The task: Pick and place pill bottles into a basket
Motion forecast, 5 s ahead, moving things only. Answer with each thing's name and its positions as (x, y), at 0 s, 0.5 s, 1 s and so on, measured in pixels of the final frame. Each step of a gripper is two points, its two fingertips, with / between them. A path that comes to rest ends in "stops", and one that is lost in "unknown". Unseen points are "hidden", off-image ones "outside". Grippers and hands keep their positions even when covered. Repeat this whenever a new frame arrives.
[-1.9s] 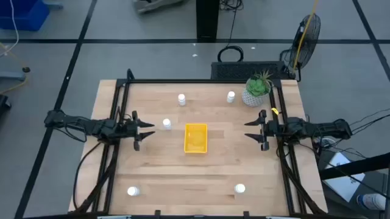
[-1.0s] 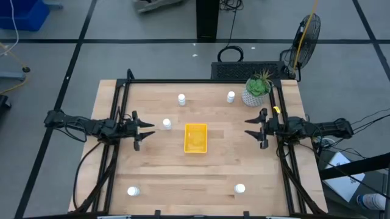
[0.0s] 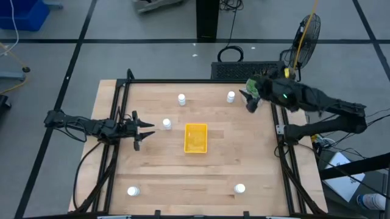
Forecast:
robot's right gripper: (239, 90)/(248, 77) (230, 88)/(238, 78) (227, 92)/(234, 82) (228, 94)/(235, 85) (228, 95)/(235, 85) (229, 97)/(237, 88) (227, 94)/(235, 87) (228, 99)/(235, 91) (226, 99)/(233, 91) (228, 101)/(235, 93) (229, 102)/(235, 95)

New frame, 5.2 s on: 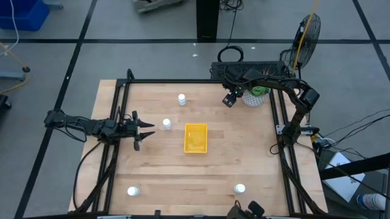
white pill bottle: (231, 97) (229, 96) (229, 96) (229, 96) (229, 96) (229, 96) (229, 96) (218, 100) (206, 116) (202, 127) (201, 129)
robot's right gripper: (231, 101)/(235, 97) (231, 101)/(234, 97) (229, 104)/(235, 97) (227, 102)/(233, 95) (225, 101)/(231, 93) (227, 99)/(232, 93) (227, 97)/(230, 94) (217, 98)/(220, 94) (205, 120)/(207, 115) (205, 126)/(207, 120) (202, 132)/(203, 126)

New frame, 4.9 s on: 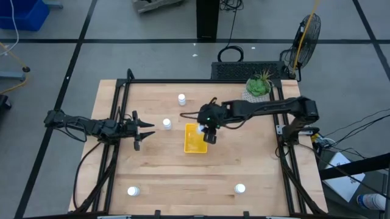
robot's right gripper: (202, 130)/(203, 124) (201, 135)/(202, 129) (201, 136)/(201, 131) (200, 129)/(201, 124) (201, 131)/(202, 126) (200, 132)/(201, 126) (199, 133)/(202, 123) (207, 137)/(210, 127) (232, 159)/(237, 149) (237, 178)/(244, 170) (239, 185)/(247, 177)

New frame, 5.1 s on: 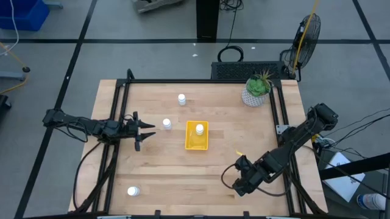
white pill bottle: hidden hidden hidden hidden hidden hidden hidden hidden hidden (224, 167) (205, 143)
robot's right gripper: (239, 187)/(247, 179) (239, 190)/(247, 182) (237, 190)/(246, 181) (237, 190)/(246, 181) (237, 193)/(245, 184) (236, 191)/(245, 182) (238, 191)/(247, 183) (237, 193)/(244, 186) (239, 191)/(243, 186) (228, 174)/(231, 169) (206, 146)/(208, 139)

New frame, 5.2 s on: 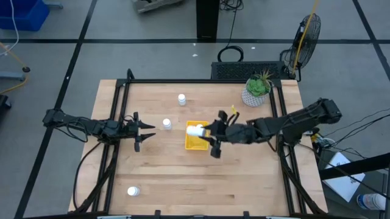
white pill bottle: (196, 131) (193, 116) (199, 97) (202, 119) (200, 138) (201, 142) (202, 145) (201, 145) (203, 146) (205, 149) (205, 149)
yellow plastic basket: (197, 135) (197, 135) (197, 135) (197, 135) (197, 135) (197, 137) (198, 139) (198, 139) (200, 140) stops
robot's right gripper: (200, 135)/(202, 129) (195, 123)/(196, 116) (202, 102)/(204, 95) (208, 122)/(209, 116) (204, 139)/(205, 133) (207, 147)/(207, 141) (207, 149)/(207, 143) (203, 146)/(204, 141) (206, 147)/(206, 141) (208, 151)/(209, 146) (207, 153)/(208, 146)

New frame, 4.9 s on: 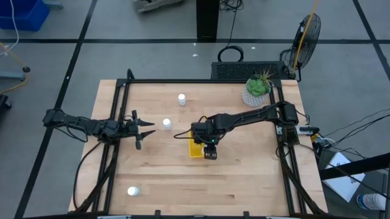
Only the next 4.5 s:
robot's left gripper: (155, 124)/(156, 130) (155, 124)/(156, 131) (154, 122)/(156, 128) (144, 102)/(147, 108) (146, 91)/(150, 96) (158, 90)/(162, 95) (160, 89)/(167, 100) (169, 88)/(173, 100) (173, 91)/(176, 101) (173, 94)/(177, 102)
robot's right gripper: (207, 153)/(208, 146) (205, 152)/(206, 145) (201, 138)/(202, 129) (202, 110)/(205, 100) (222, 92)/(228, 83) (227, 93)/(232, 84) stops

